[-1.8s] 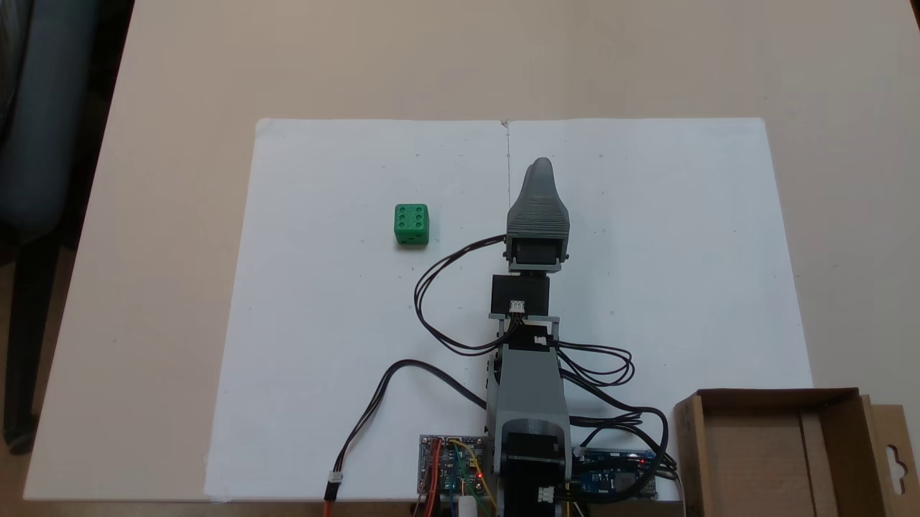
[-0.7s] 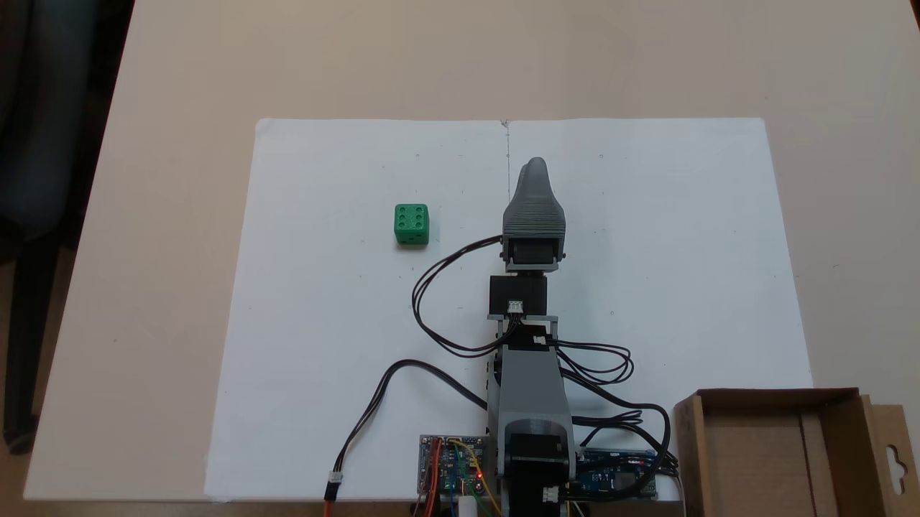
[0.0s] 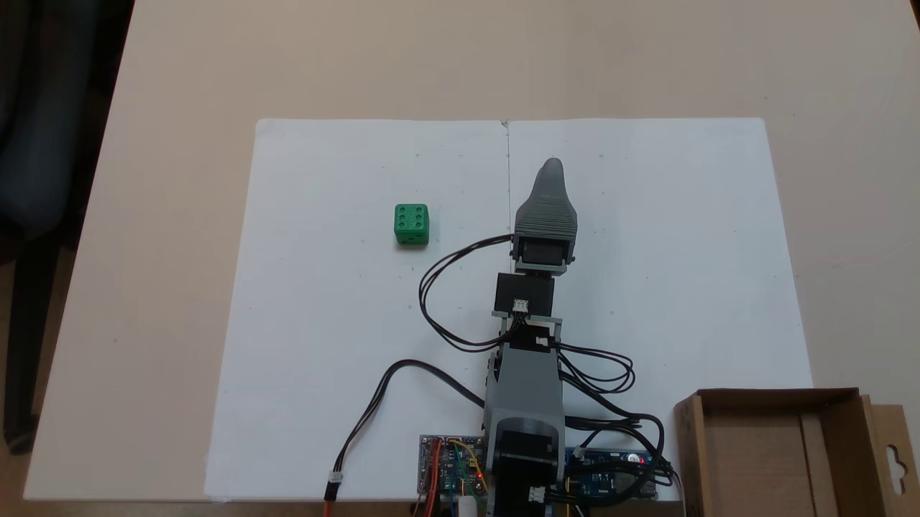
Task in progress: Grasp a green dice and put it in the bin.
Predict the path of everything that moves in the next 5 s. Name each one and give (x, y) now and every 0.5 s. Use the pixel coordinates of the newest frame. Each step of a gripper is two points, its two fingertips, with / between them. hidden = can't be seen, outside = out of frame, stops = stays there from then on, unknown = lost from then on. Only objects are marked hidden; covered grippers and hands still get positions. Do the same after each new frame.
gray robot gripper: (555, 159)/(545, 169) (546, 152)/(541, 172) (537, 115)/(533, 146) (534, 99)/(516, 149) (508, 133)/(490, 186) (476, 178)/(462, 229) (436, 191)/(433, 240) (410, 186)/(416, 233) (403, 185)/(412, 231) stops

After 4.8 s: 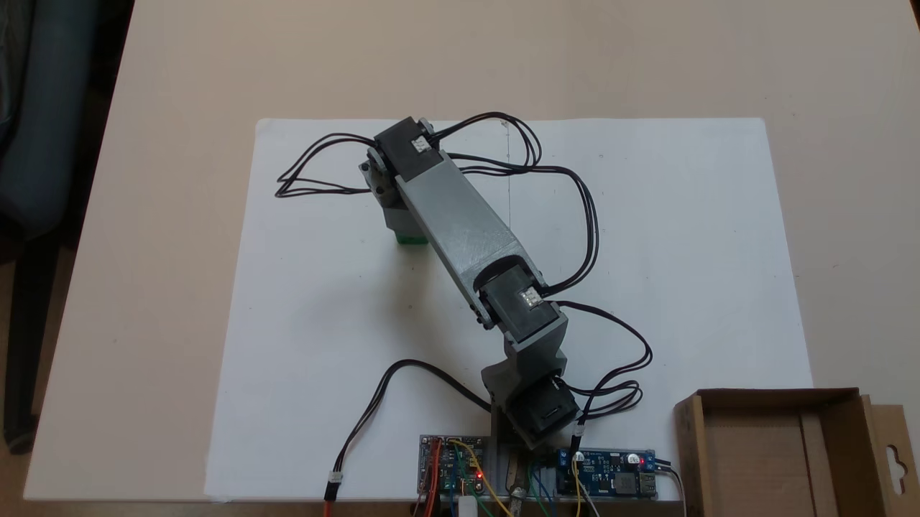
gray robot gripper: (401, 181)/(408, 227) (396, 187)/(406, 231) (392, 194)/(403, 235) (393, 202)/(405, 241) (395, 209)/(408, 248) (399, 214)/(411, 254) (404, 215)/(415, 256) (407, 218)/(415, 256) (409, 224)/(417, 254) (461, 169)/(459, 197) (590, 124)/(577, 145)

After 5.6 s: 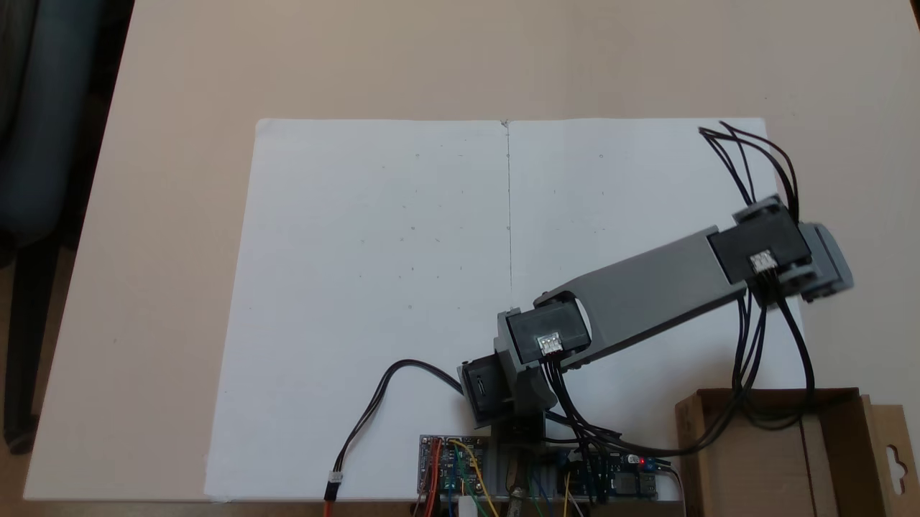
gray robot gripper: (816, 264)/(792, 273) (812, 406)/(786, 409) (831, 427)/(760, 435) (821, 278)/(746, 295) (685, 113)/(646, 155) (556, 106)/(544, 153) (534, 172)/(527, 206) (529, 186)/(524, 211) (531, 168)/(520, 195) (534, 160)/(520, 179) (536, 158)/(522, 167)

